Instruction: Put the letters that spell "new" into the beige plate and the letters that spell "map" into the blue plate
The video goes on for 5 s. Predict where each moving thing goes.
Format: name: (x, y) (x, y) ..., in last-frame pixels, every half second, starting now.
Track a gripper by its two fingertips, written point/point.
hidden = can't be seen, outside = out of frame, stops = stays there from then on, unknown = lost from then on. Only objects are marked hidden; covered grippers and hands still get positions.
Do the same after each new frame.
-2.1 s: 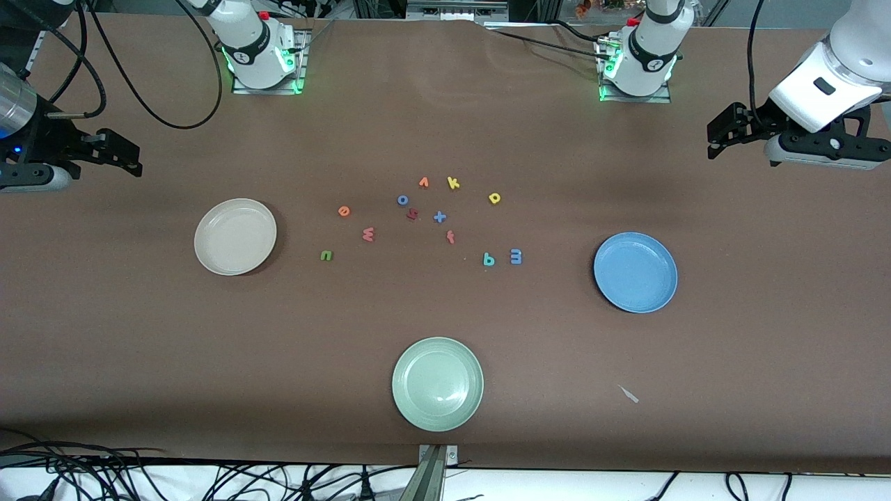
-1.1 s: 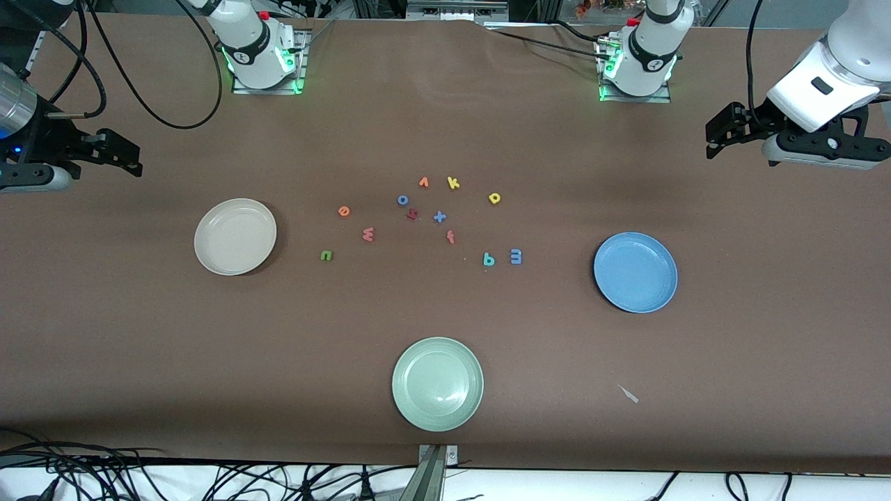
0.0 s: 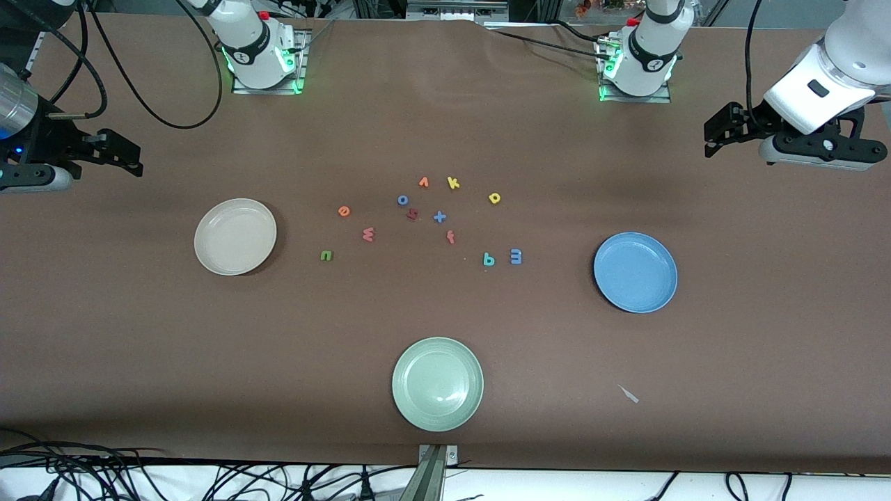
robot's left gripper: (708, 152)/(764, 159) (709, 153)/(765, 159) (709, 153)/(765, 159) (709, 153)/(765, 159) (709, 153)/(766, 159) (711, 154)/(767, 160) (662, 179)/(711, 187) (600, 220)/(643, 232) (525, 247)/(564, 255) (502, 254)/(538, 260) (501, 255)/(534, 260)
robot's right gripper: (83, 174)/(139, 171) (83, 174)/(139, 171) (83, 173)/(139, 171) (83, 173)/(139, 171) (83, 173)/(139, 171) (93, 177)/(148, 174) (127, 193)/(181, 189) (202, 234)/(249, 227) (268, 258)/(309, 257) (293, 256)/(330, 258) (301, 255)/(336, 258)

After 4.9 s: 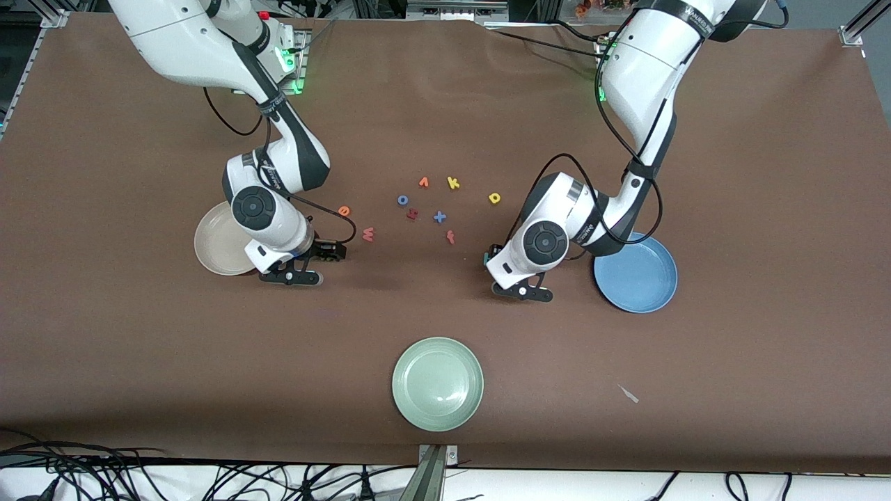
robot's left gripper: (501, 255)/(535, 261) (506, 256)/(528, 259) (512, 257)/(523, 259) (531, 263)/(542, 265) (613, 285)/(624, 290) (639, 285)/(652, 292) (598, 274)/(631, 294) (535, 257)/(571, 269) (490, 257)/(526, 259) (465, 258)/(500, 257) (471, 260)/(500, 259)
robot's right gripper: (300, 255)/(336, 258) (307, 253)/(338, 256) (318, 255)/(333, 256) (321, 257)/(330, 257) (296, 246)/(307, 246) (260, 235)/(270, 234) (241, 236)/(263, 232) (286, 229)/(324, 229) (331, 229)/(366, 234) (349, 231)/(383, 236) (357, 233)/(380, 236)

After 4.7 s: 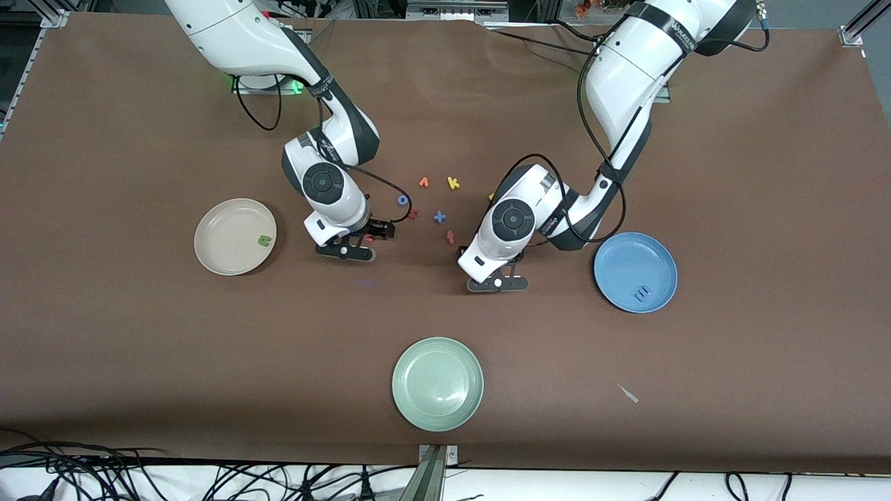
red letter w: (369, 234) (369, 237) (369, 237) hidden hidden hidden hidden (256, 232) stops
robot's left gripper: (468, 260)/(502, 259) (477, 261)/(495, 260) (496, 266)/(507, 265) (565, 270)/(578, 272) (622, 267)/(633, 272) (602, 252)/(632, 264) (532, 212)/(571, 216) (495, 203)/(531, 195) (479, 196)/(511, 185) (484, 207)/(514, 194) (482, 204)/(508, 192)
robot's right gripper: (350, 232)/(383, 236) (359, 232)/(379, 235) (365, 234)/(374, 235) (331, 233)/(342, 234) (268, 227)/(279, 226) (245, 229)/(258, 228) (259, 226)/(296, 228) (303, 216)/(338, 222) (318, 208)/(352, 213) (321, 212)/(355, 216) (326, 211)/(357, 215)

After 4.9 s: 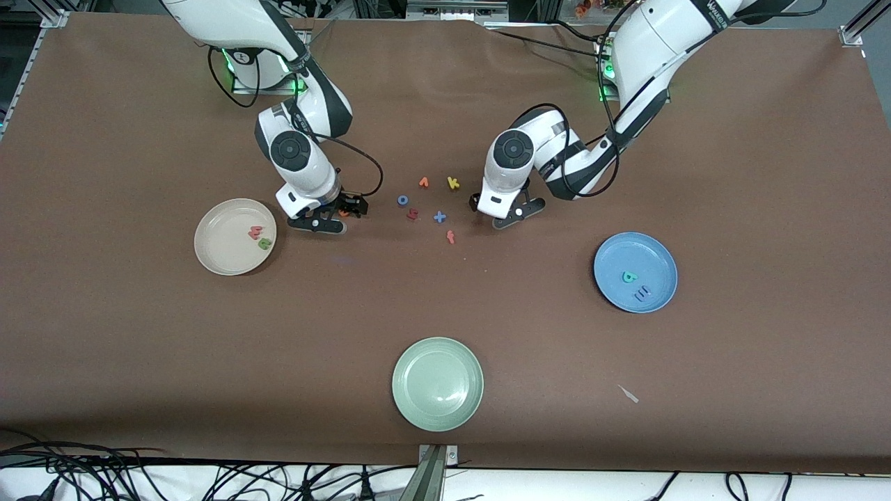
orange letter e: (344, 213) (345, 214) (345, 214) (345, 214) (345, 214) (345, 214) hidden hidden (265, 232) stops
robot's left gripper: (482, 206)/(511, 192) (483, 202)/(502, 193) (488, 201)/(497, 197) (523, 206)/(533, 202) (585, 241)/(596, 239) (622, 254)/(634, 254) (624, 256)/(652, 260) (622, 254)/(667, 260) (672, 239)/(728, 246) (708, 215)/(761, 219) (723, 192)/(780, 194)
robot's right gripper: (325, 211)/(357, 215) (329, 212)/(354, 215) (333, 213)/(352, 215) (337, 213)/(351, 214) (339, 213)/(351, 214) (340, 213)/(351, 214) (313, 216)/(325, 216) (258, 226)/(270, 224) (236, 233)/(258, 231) (215, 224)/(256, 219) (184, 201)/(231, 195)

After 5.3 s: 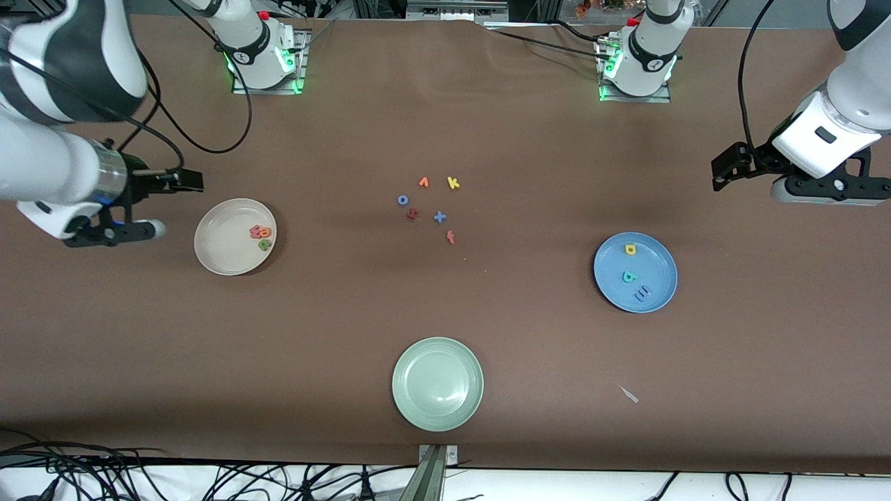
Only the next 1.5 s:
robot's right gripper: (150, 192)/(199, 187) (114, 168)/(166, 164) (105, 173)/(157, 170) (98, 177)/(151, 175)

